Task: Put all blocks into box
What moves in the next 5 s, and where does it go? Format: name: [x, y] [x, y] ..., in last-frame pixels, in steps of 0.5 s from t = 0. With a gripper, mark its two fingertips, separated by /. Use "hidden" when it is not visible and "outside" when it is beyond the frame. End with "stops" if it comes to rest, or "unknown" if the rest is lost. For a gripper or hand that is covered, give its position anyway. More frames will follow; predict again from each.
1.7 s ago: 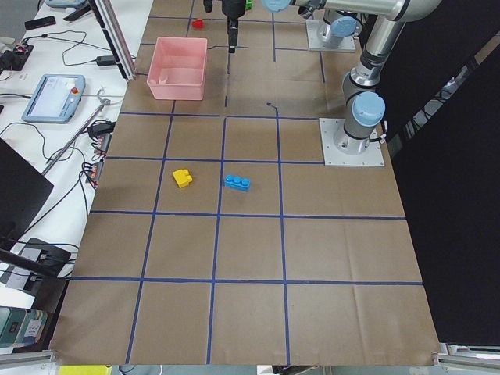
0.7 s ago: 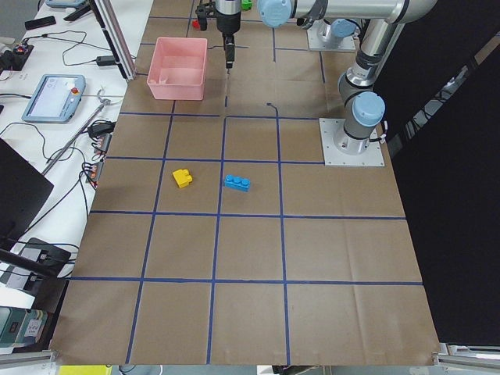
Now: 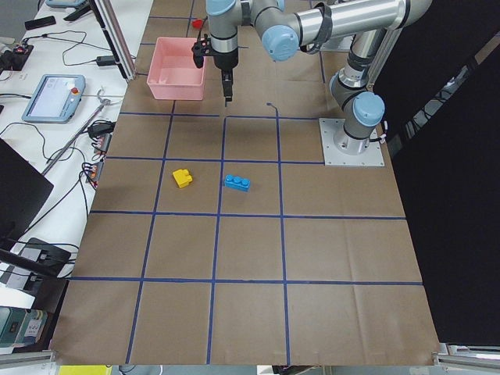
blue three-stud block: [237, 184] [237, 184] [237, 184] [235, 183] [233, 182] [224, 166] [200, 122] [188, 85] [189, 79] hidden hidden
robot's left gripper: [229, 119]/[231, 100] [217, 150]/[226, 132] [221, 178]/[232, 160] [227, 186]/[237, 169] [229, 186]/[236, 175] [215, 173]/[219, 166] [191, 123]/[194, 117] [180, 80]/[183, 75] [183, 72]/[187, 67] [178, 73]/[186, 62] [165, 109]/[173, 94]
robot's right gripper: outside outside outside outside outside outside outside [250, 7]/outside [250, 8]/[250, 1] [249, 7]/[249, 2] outside

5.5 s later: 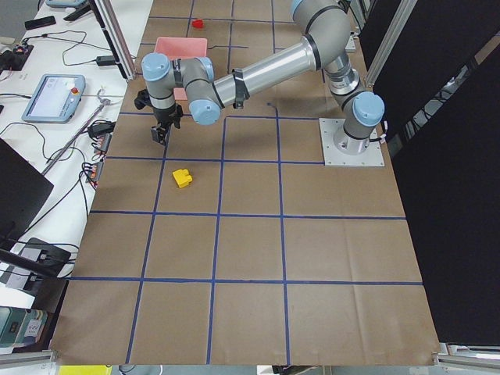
yellow block: [182, 178] [182, 178] [183, 178] [183, 177] [184, 174] [183, 139] [181, 104] [180, 70] [183, 76] [186, 83] [187, 85]
green block: hidden hidden hidden [186, 46] [184, 59] stops
robot's left gripper: [165, 145]/[178, 129] [168, 169]/[185, 156] [173, 179]/[191, 168] [177, 184]/[194, 174] [179, 180]/[190, 173] [179, 159]/[188, 149] [177, 110]/[182, 100] [181, 76]/[184, 67] [183, 69]/[188, 55] [199, 63]/[203, 48] [221, 54]/[223, 38]
robot's right gripper: outside outside [191, 25]/[194, 18] [188, 52]/[191, 45] [184, 50]/[189, 42] [184, 27]/[188, 18] [187, 10]/[189, 1] [193, 20]/[195, 12] [196, 29]/[198, 21] [198, 28]/[198, 24] [191, 17]/[192, 14]

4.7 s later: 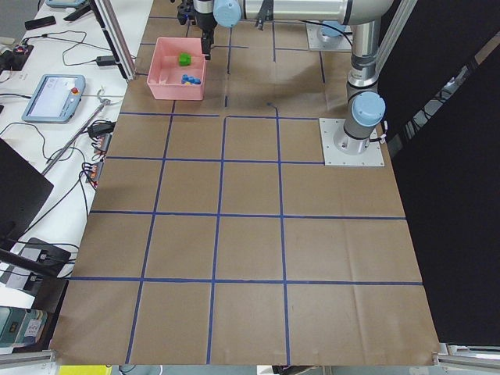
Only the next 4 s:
red block: hidden hidden [184, 16] [185, 32] [188, 50] [193, 53] [198, 57] stops
robot's left gripper: [207, 61]/[210, 46] [225, 51]/[226, 35] [231, 52]/[232, 36] stops
robot's right gripper: [197, 26]/[197, 23] [188, 11]/[189, 8] [182, 9]/[183, 6] [182, 40]/[184, 36] [184, 54]/[186, 50] [181, 45]/[186, 34] [193, 8]/outside outside outside

